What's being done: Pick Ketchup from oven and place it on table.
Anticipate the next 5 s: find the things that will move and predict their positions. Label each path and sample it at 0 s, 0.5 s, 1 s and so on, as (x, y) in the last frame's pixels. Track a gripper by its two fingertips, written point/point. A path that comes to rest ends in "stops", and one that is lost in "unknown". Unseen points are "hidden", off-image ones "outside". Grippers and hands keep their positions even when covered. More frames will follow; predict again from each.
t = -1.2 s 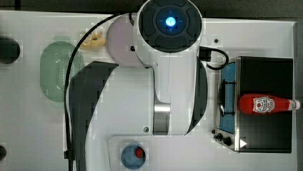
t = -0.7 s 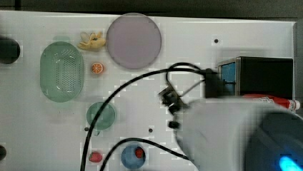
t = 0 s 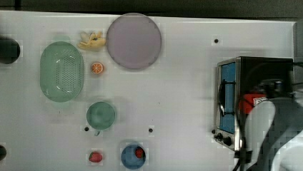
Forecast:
red ketchup bottle: (267, 104) (267, 104) (267, 104) hidden hidden hidden hidden hidden (167, 77) hidden hidden
gripper: (267, 122)/(261, 93) (284, 120)/(286, 92) (266, 118)/(268, 94) (265, 116)/(266, 99) (280, 111)/(279, 91) (199, 74)/(187, 54) (159, 77)/(145, 61) (162, 107)/(152, 96) (164, 101)/(154, 88) (166, 91)/(154, 74) (167, 63)/(149, 40)

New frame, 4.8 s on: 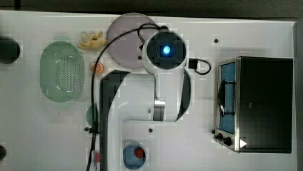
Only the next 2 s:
gripper: (165, 75)/(150, 55) (177, 68)/(158, 40) (180, 81)/(161, 55) (176, 85)/(157, 60) (182, 83)/(164, 57)

